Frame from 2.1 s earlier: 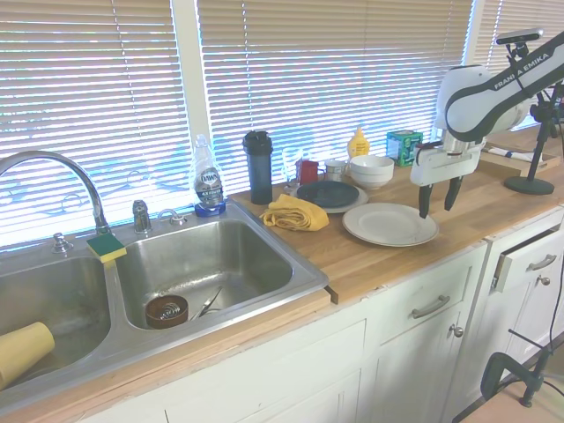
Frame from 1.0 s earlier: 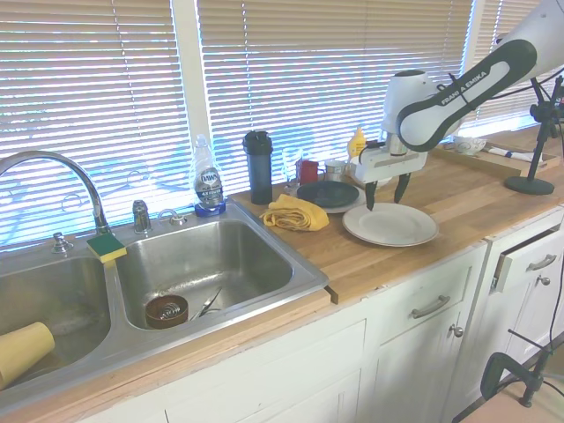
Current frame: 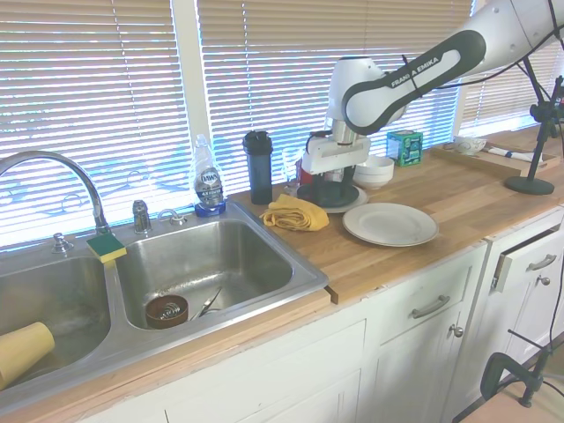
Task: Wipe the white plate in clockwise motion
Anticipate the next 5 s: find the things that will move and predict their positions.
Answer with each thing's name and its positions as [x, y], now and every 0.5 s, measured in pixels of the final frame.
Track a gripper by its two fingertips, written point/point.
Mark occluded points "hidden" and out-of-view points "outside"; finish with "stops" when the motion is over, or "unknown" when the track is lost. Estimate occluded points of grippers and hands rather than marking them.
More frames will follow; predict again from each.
yellow cloth: [295, 214] [295, 214] [296, 214] [297, 214] [298, 213] [300, 213] [302, 211] [306, 181] [337, 190] [369, 200] [392, 209]
gripper: [339, 196]/[317, 203] [318, 199]/[298, 208] [312, 199]/[294, 213] [311, 199]/[293, 214] [312, 205]/[300, 214] [309, 207]/[304, 211] [310, 203]/[309, 203] [318, 169]/[318, 169] [361, 164]/[361, 164] [399, 188]/[399, 188] [398, 205]/[398, 205]

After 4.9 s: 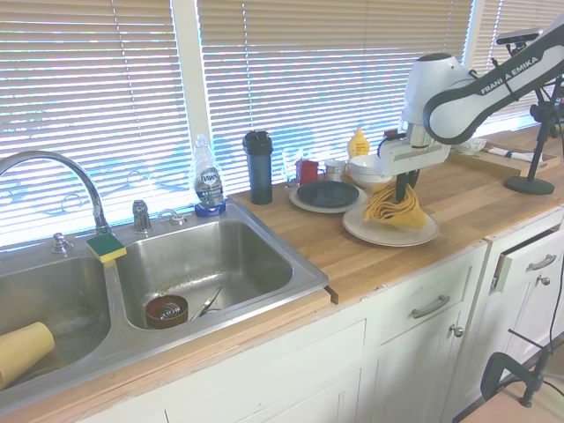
yellow cloth: [394, 207] [387, 216] [382, 212] [390, 214] [393, 219] [381, 219] [373, 211] [382, 208] [399, 212] [397, 221] [380, 220]
gripper: [401, 203]/[401, 203] [391, 216]/[391, 216] [388, 214]/[388, 214] [397, 215]/[397, 215] [400, 221]/[400, 221] [383, 221]/[383, 221] [376, 211]/[376, 211] [385, 208]/[385, 208] [404, 212]/[404, 212] [403, 221]/[403, 221] [384, 223]/[384, 223]

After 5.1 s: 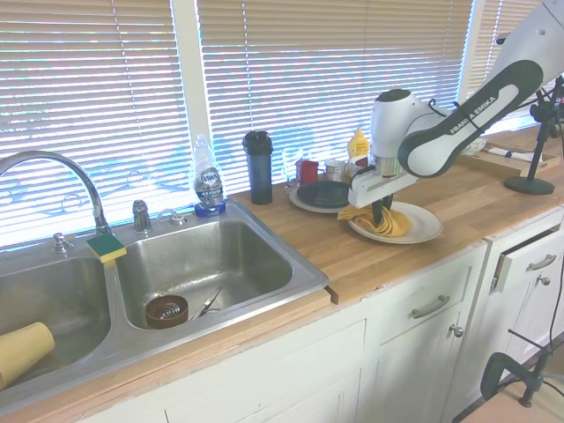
yellow cloth: [376, 220] [378, 212] [387, 212] [397, 217] [403, 219] [394, 210] [387, 191] [382, 174] [384, 182] [381, 184] [380, 186]
gripper: [380, 222]/[380, 222] [382, 211]/[382, 211] [396, 211]/[396, 211] [412, 217]/[412, 217] [406, 222]/[406, 222] [397, 210]/[397, 210] [392, 186]/[392, 186] [389, 168]/[389, 168] [389, 179]/[389, 179] [381, 189]/[381, 189] [372, 193]/[372, 193]

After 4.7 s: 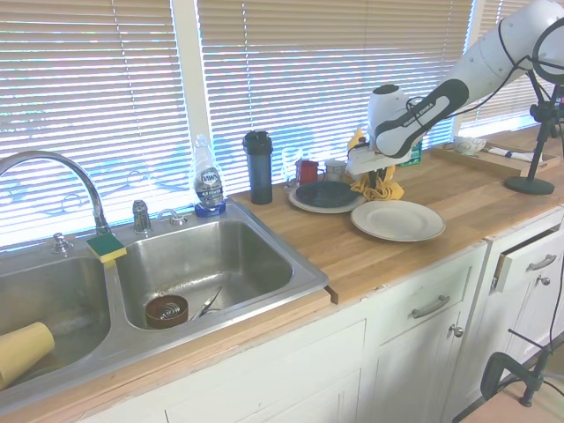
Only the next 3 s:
yellow cloth: [378, 184] [381, 188] [383, 192] stops
gripper: [375, 190]/[375, 190] [375, 193]/[375, 193] [383, 196]/[383, 196] [387, 198]/[387, 198] stops

